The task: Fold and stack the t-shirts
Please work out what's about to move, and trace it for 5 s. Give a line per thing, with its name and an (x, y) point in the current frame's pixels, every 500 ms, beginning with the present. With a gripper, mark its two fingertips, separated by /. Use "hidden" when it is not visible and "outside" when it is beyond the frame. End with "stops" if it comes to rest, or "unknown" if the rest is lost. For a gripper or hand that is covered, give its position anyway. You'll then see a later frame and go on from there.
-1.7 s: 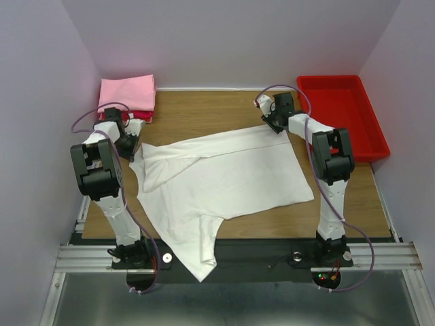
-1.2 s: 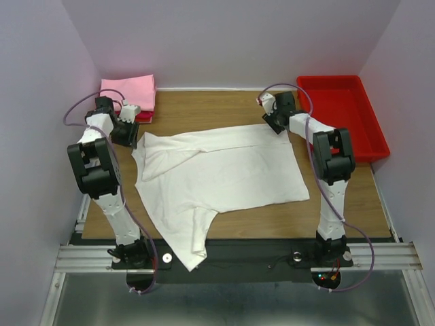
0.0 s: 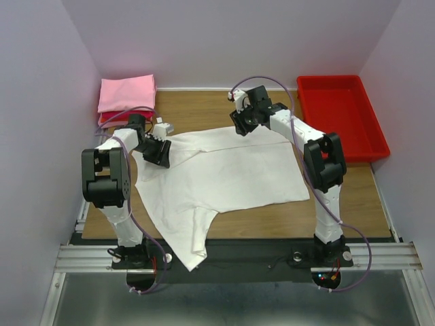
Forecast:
robot's left gripper: (162, 164)/(169, 166) (169, 164)/(169, 164) (177, 174)/(177, 174) (182, 177)/(182, 177) (184, 180)/(184, 180) (167, 159)/(173, 163) (154, 152)/(160, 154) (152, 156)/(158, 156) (152, 157)/(153, 157) (152, 157)/(153, 157) (146, 138)/(152, 139)
robot's right gripper: (237, 132)/(243, 127) (237, 132)/(243, 127) (236, 135)/(241, 130) (235, 137)/(240, 132) (236, 137)/(241, 132) (231, 139)/(236, 134) (191, 155)/(196, 148) (177, 170)/(182, 163) (192, 176)/(194, 173) (208, 180)/(211, 175) (187, 156)/(191, 150)

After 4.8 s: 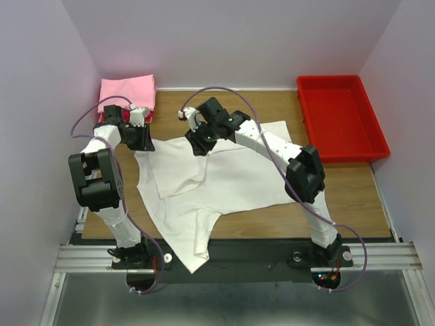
white t-shirt: (210, 179) (210, 179) (209, 180) (209, 180) (211, 175) (215, 164) stops
robot's left gripper: (150, 149)/(155, 149) (146, 141)/(153, 140) (148, 145)/(148, 145) (140, 143)/(143, 143) (144, 150)/(145, 150) (152, 121)/(154, 121) (147, 129)/(152, 130) (156, 184)/(158, 185) (154, 178)/(156, 178) (152, 167)/(154, 168) (144, 162)/(149, 166)
robot's right gripper: (194, 155)/(198, 149) (193, 175)/(197, 170) (200, 184)/(204, 179) (232, 134)/(239, 130) (251, 137)/(258, 134) (260, 128)/(268, 124) (262, 131)/(272, 126) (213, 191)/(217, 183) (197, 209)/(199, 202) (208, 210)/(210, 204) (254, 182)/(259, 172)

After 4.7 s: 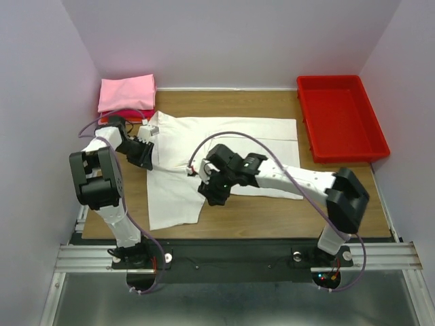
white t-shirt: (215, 162) (215, 162) (215, 162) (215, 162) (215, 162) (214, 163) (214, 163) (215, 157) (216, 153) stops
robot's left gripper: (149, 167)/(153, 169) (146, 171)/(150, 176) (145, 172)/(149, 178) (146, 177)/(150, 182) (154, 189)/(156, 196) (151, 197)/(151, 197) (146, 190)/(146, 190) (146, 161)/(146, 161) (150, 147)/(150, 147) (151, 142)/(155, 147) (127, 163)/(134, 169)
robot's right gripper: (210, 204)/(213, 194) (280, 188)/(286, 180) (294, 196)/(298, 189) (295, 201)/(298, 195) (297, 196)/(297, 196) (301, 196)/(301, 196) (308, 195)/(308, 195) (306, 172)/(306, 172) (300, 157)/(300, 157) (298, 159)/(302, 149) (297, 170)/(302, 163)

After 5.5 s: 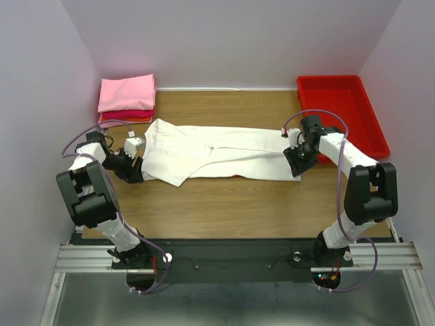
robot's left gripper: (136, 174)/(143, 180) (138, 172)/(145, 179) (140, 174)/(146, 179) (144, 177)/(144, 177) (144, 181)/(144, 181) (142, 185)/(143, 186) (144, 177)/(149, 185) (180, 191)/(182, 199) (183, 188)/(183, 188) (189, 150)/(189, 150) (187, 124)/(189, 130)
robot's right gripper: (294, 176)/(302, 172) (291, 175)/(300, 173) (294, 172)/(298, 172) (299, 172)/(299, 172) (306, 181)/(306, 181) (308, 185)/(308, 185) (296, 170)/(304, 168) (291, 172)/(298, 171) (292, 171)/(298, 170) (291, 171)/(298, 170) (287, 172)/(294, 170)

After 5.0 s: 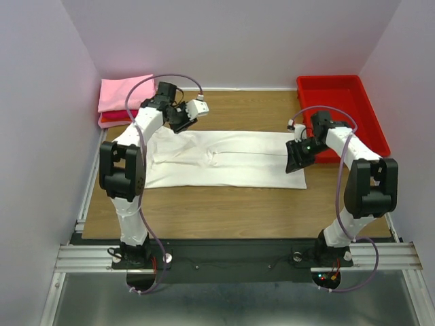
robot's left gripper: (184, 124)/(186, 130) (150, 155)/(156, 158) (153, 155)/(160, 156) (153, 157)/(159, 157) (155, 164)/(160, 162) (158, 160)/(158, 160) (154, 142)/(154, 142) (156, 137)/(156, 137) (161, 131)/(162, 131) (152, 130)/(156, 129) (160, 157)/(163, 157)
robot's right gripper: (286, 172)/(292, 170) (226, 136)/(232, 132) (193, 142)/(200, 135) (189, 148)/(193, 143) (191, 145)/(191, 145) (190, 145)/(191, 145) (192, 144)/(192, 144) (195, 140)/(195, 140) (199, 141)/(199, 141) (207, 128)/(215, 122) (250, 144)/(256, 140)

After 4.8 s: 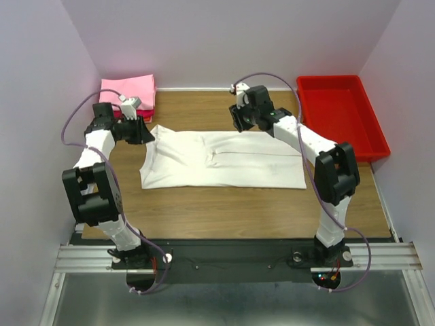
white t-shirt: (220, 159) (220, 159) (224, 169) (229, 179) (227, 178) (221, 172) (217, 163) stops
robot's left gripper: (152, 138)/(155, 139) (164, 162)/(168, 163) (187, 131)/(189, 132) (185, 121)/(189, 123) (196, 141)/(199, 142) (200, 117)/(203, 118) (196, 115)/(200, 117) (236, 155)/(238, 161) (256, 186)/(256, 190) (250, 190)/(250, 194) (244, 175)/(244, 178)
robot's right gripper: (234, 125)/(241, 121) (262, 165)/(266, 162) (249, 191)/(250, 190) (251, 178)/(253, 176) (245, 189)/(247, 188) (230, 173)/(233, 171) (229, 123)/(233, 122) (246, 110)/(249, 110) (246, 109)/(250, 108) (249, 110)/(257, 108) (250, 108)/(259, 106)

